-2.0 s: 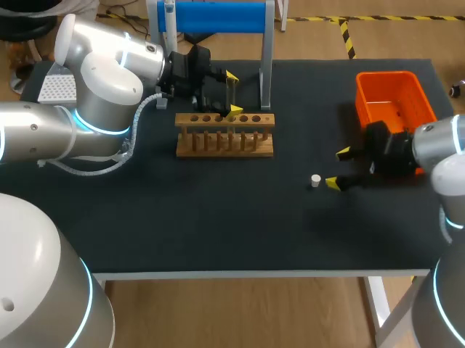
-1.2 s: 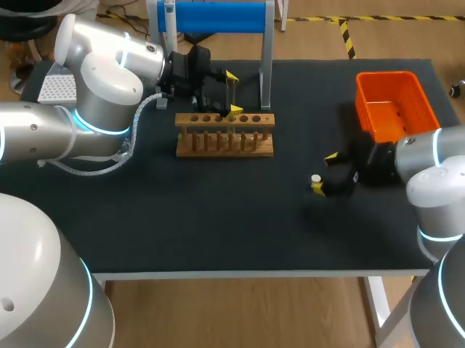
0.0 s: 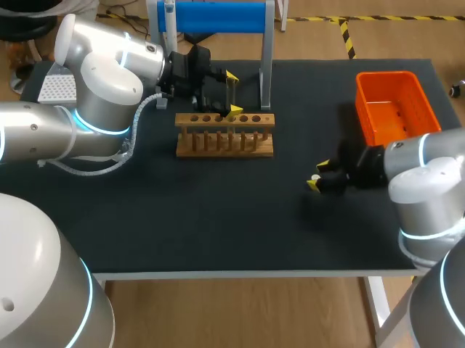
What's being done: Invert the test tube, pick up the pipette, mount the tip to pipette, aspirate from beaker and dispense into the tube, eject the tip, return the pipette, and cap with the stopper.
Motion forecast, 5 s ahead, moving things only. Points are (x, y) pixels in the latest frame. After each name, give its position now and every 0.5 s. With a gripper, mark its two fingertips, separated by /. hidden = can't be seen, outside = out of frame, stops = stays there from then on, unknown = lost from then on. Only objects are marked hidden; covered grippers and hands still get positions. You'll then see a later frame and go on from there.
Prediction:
small white stopper: (315, 181) (315, 181) (315, 181) (315, 181) (313, 178) (311, 176) (310, 162) (317, 134) (324, 132) (292, 98) (263, 77)
robot's right gripper: (307, 184)/(315, 171) (307, 184)/(314, 174) (308, 184)/(314, 174) (308, 184)/(315, 175) (309, 184)/(314, 177) (310, 182)/(313, 178) (305, 161)/(308, 156) (312, 135)/(314, 130) (319, 133)/(321, 128) (290, 99)/(292, 94) (250, 72)/(252, 68)

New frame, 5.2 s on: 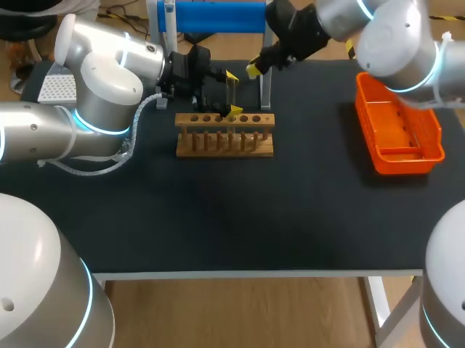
small white stopper: (252, 72) (246, 70) (236, 70) (231, 72) (232, 74) (231, 74) (231, 75) (232, 77) stops
robot's right gripper: (247, 72)/(248, 68) (243, 70)/(245, 66) (229, 71)/(231, 67) (227, 73)/(229, 69) (226, 75)/(229, 71) (225, 74)/(227, 70) (225, 75)/(227, 71) (227, 79)/(229, 75) (225, 82)/(232, 70) (225, 78)/(236, 59) (231, 77)/(237, 56)

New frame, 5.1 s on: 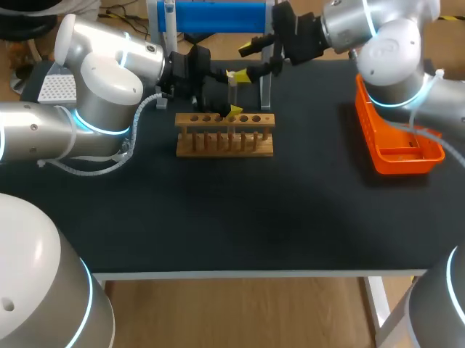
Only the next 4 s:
robot's right gripper: (232, 77)/(236, 55) (234, 78)/(238, 56) (233, 76)/(235, 49) (231, 74)/(230, 51) (225, 65)/(225, 62) (222, 66)/(222, 66) (225, 70)/(225, 70) (225, 72)/(225, 72) (228, 63)/(228, 63)

